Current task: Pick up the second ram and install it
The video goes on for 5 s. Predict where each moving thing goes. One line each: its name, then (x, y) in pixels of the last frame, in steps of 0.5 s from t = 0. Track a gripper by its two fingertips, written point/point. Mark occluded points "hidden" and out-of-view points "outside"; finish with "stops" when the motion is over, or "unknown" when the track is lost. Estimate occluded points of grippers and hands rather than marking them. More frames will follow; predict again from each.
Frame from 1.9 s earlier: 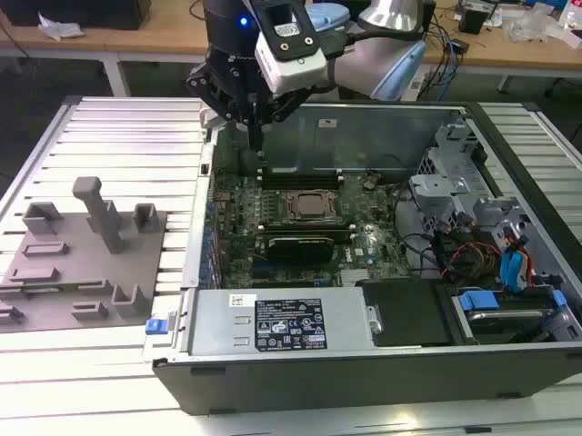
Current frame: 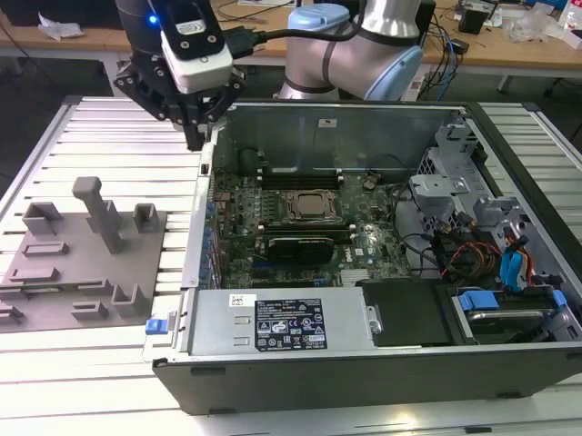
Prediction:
black two-finger gripper: (192, 150)/(198, 149) (179, 150)/(186, 149) (166, 150)/(173, 150) (153, 151)/(160, 150) (137, 151)/(145, 150) (122, 151)/(129, 150) (105, 152)/(113, 151) (92, 152)/(99, 151) (78, 152)/(85, 151) (63, 154)/(70, 153) (48, 157)/(55, 155)

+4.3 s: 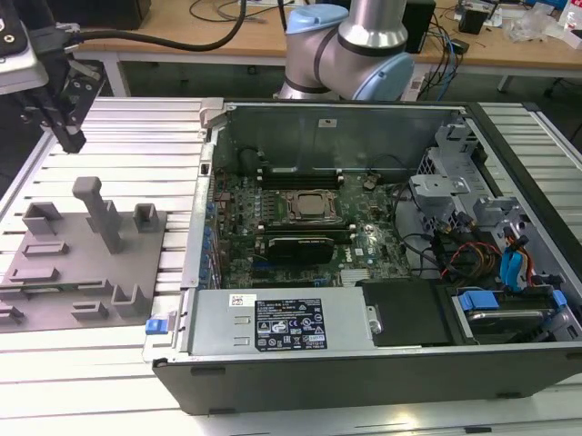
black two-finger gripper: (69, 153)/(76, 152) (54, 155)/(61, 154) (39, 158)/(46, 157) (24, 161)/(31, 160) (9, 164)/(16, 162) (2, 168)/(10, 166) (2, 173)/(9, 171) (1, 177)/(8, 175) stops

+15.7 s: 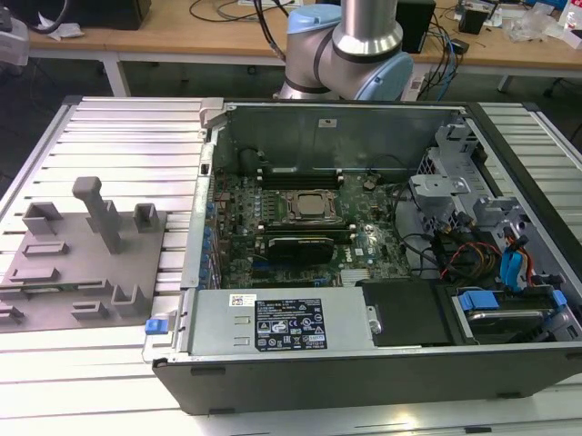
black two-finger gripper: outside outside outside outside outside (1, 212)/(14, 193) (2, 213)/(14, 194) (4, 217)/(16, 197) (7, 222)/(19, 202) (11, 226)/(23, 207) (15, 232)/(27, 213)

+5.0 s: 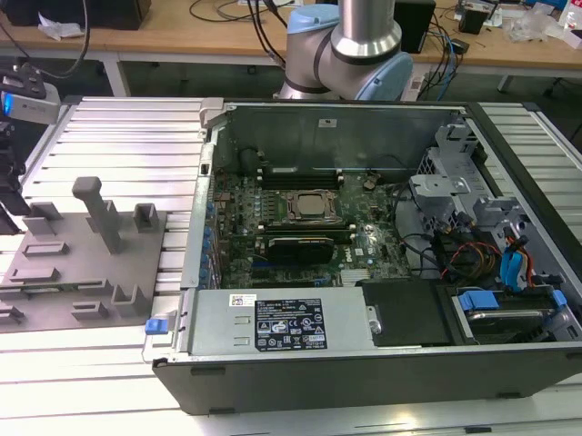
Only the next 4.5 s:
black two-finger gripper: (15, 232)/(27, 213) (17, 234)/(29, 215) (20, 237)/(31, 217) (22, 240)/(33, 220) (24, 243)/(35, 223) (26, 246)/(37, 226) (26, 252)/(37, 231) (28, 255)/(39, 235) (31, 257)/(42, 237) (34, 260)/(45, 240)

